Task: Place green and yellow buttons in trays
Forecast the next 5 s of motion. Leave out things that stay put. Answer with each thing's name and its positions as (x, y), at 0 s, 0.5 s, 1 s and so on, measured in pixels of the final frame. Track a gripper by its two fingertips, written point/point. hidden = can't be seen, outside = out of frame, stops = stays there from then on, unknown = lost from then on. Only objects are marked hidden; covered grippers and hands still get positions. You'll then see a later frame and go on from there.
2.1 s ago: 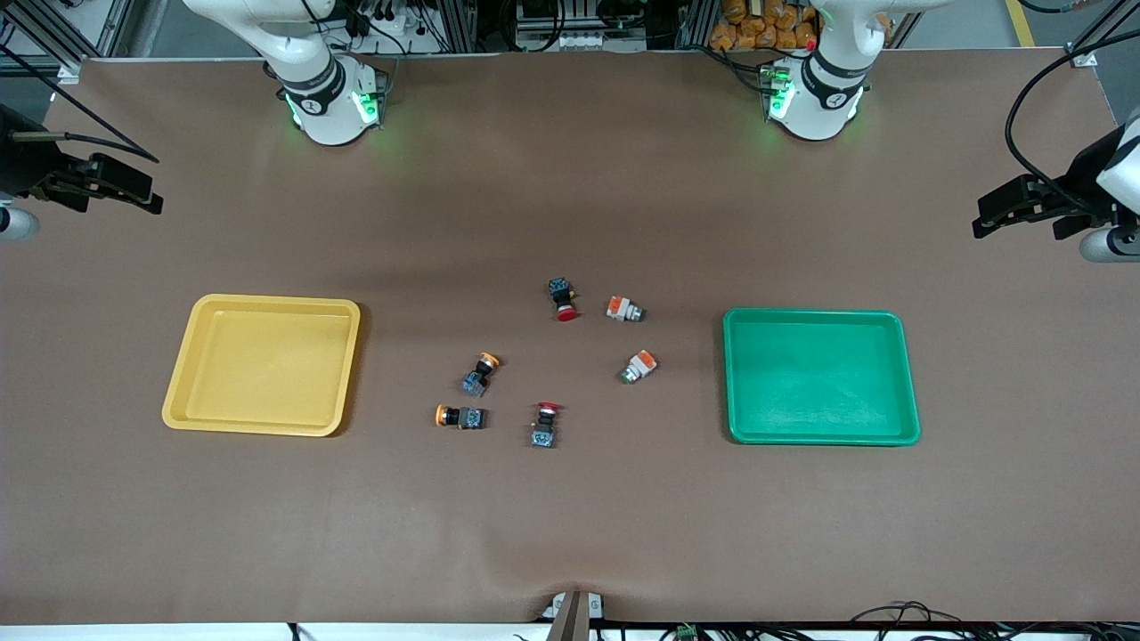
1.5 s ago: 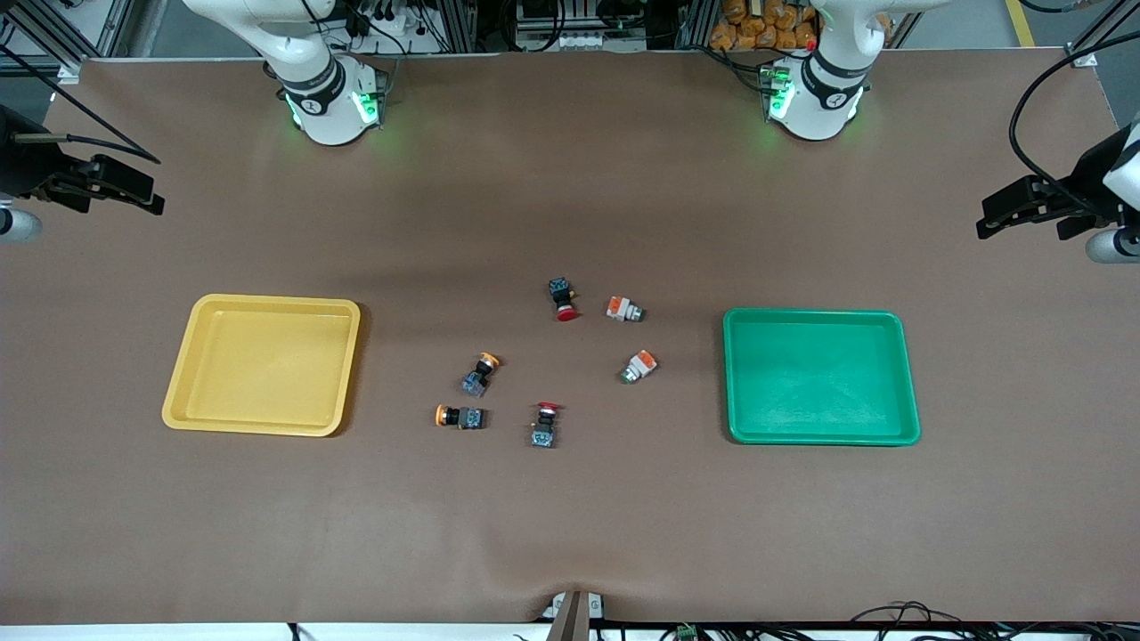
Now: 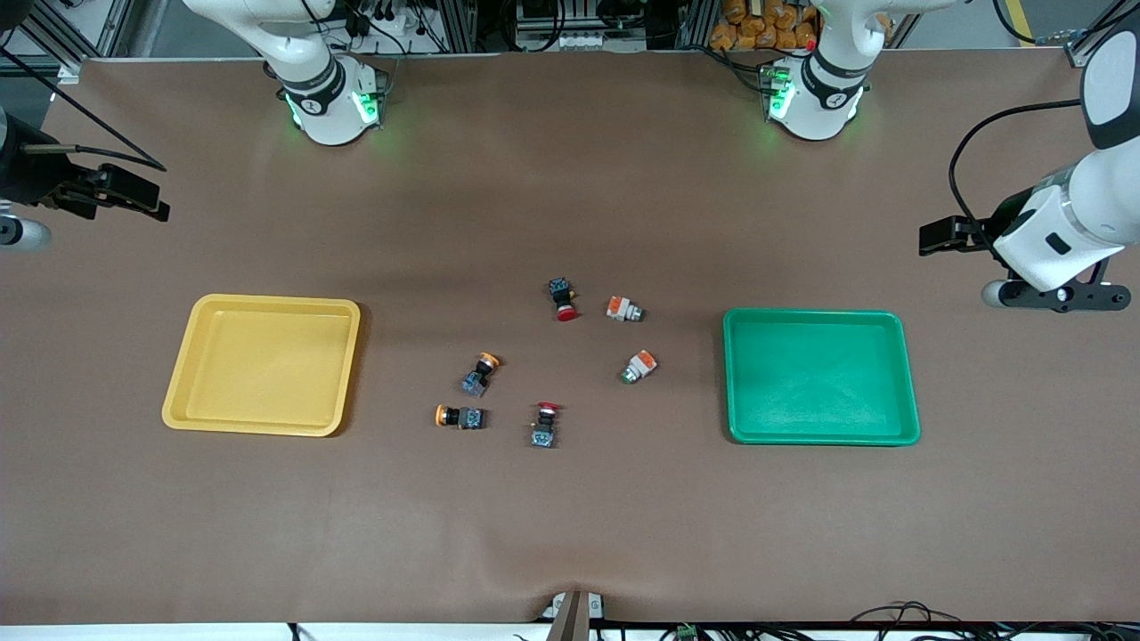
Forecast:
robot's left gripper: (923, 252)/(991, 254) (866, 279)/(931, 281) (769, 327)/(828, 328) (690, 354)/(745, 359) (643, 359)/(692, 367) (622, 371)/(667, 386) (611, 360)/(654, 375) (629, 370)/(650, 378) (667, 375)/(688, 381) (736, 378)/(758, 380) (747, 379)/(769, 380)
robot's right gripper: (99, 213)/(166, 214) (99, 213)/(166, 215) (103, 214)/(169, 216) (103, 215)/(169, 217) (105, 216)/(170, 217) (105, 216)/(170, 218) (108, 224)/(173, 226) (107, 234)/(172, 236) (109, 245)/(174, 247) (171, 259)/(231, 271) (298, 316)/(348, 341)

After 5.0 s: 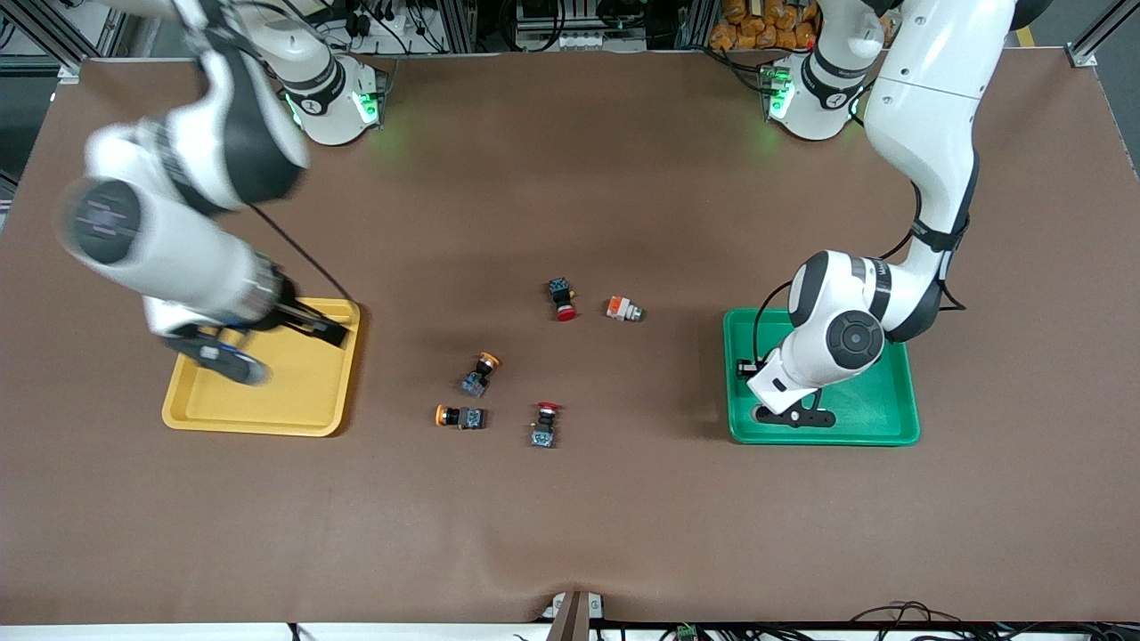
black button with yellow cap: (481, 374) (481, 374) (481, 374) (481, 374) (475, 374) (379, 368) (282, 363) (224, 360) stops
robot's left gripper: (747, 379)/(769, 380) (745, 380)/(768, 381) (752, 386)/(800, 388) (745, 378)/(796, 376) (659, 350)/(705, 333) (620, 346)/(658, 319) (604, 335)/(633, 301) (600, 323)/(627, 288) (614, 318)/(631, 299) (643, 324)/(658, 310) (738, 333)/(757, 322)
robot's right gripper: (293, 315)/(343, 339) (436, 335)/(483, 355) (459, 365)/(502, 380) (465, 374)/(496, 386) (463, 382)/(477, 389) (322, 382)/(338, 393) (197, 374)/(215, 383) (226, 363)/(274, 381) (316, 369)/(348, 404) (416, 373)/(436, 416) (455, 372)/(464, 418)

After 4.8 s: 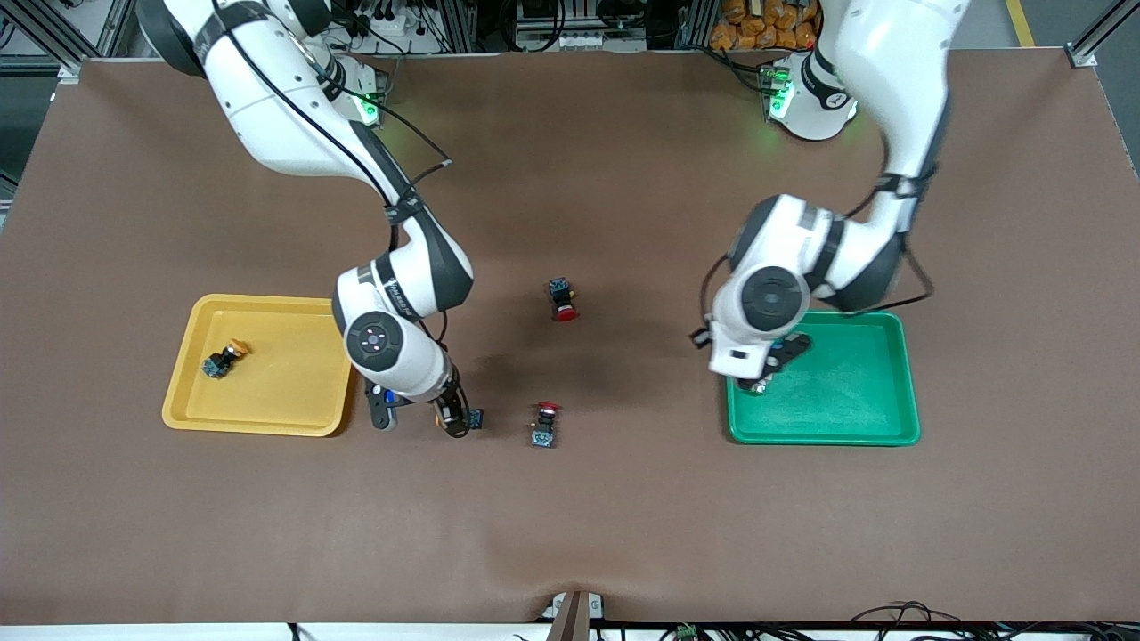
white and orange button with green cap: hidden (806, 337) (825, 358) hidden (810, 377) stops
black button with yellow cap: (460, 417) (460, 417) (460, 417) (457, 417) (405, 417) (322, 404) (276, 393) (265, 391) stops
robot's left gripper: (710, 330)/(728, 317) (792, 342)/(814, 334) (813, 363)/(835, 360) (796, 378)/(817, 377) (797, 380)/(823, 380) (798, 395)/(848, 396) (823, 415)/(879, 416) (857, 397)/(919, 396) (889, 357)/(958, 355) (928, 292)/(1001, 289) (955, 219)/(1035, 219)
robot's right gripper: (449, 371)/(461, 417) (456, 387)/(463, 433) (455, 395)/(462, 441) (459, 406)/(464, 430) (423, 412)/(428, 432) (313, 395)/(322, 415) (244, 379)/(257, 397) (215, 355)/(258, 384) (187, 324)/(241, 336) (167, 287)/(229, 287) (126, 234)/(194, 231)

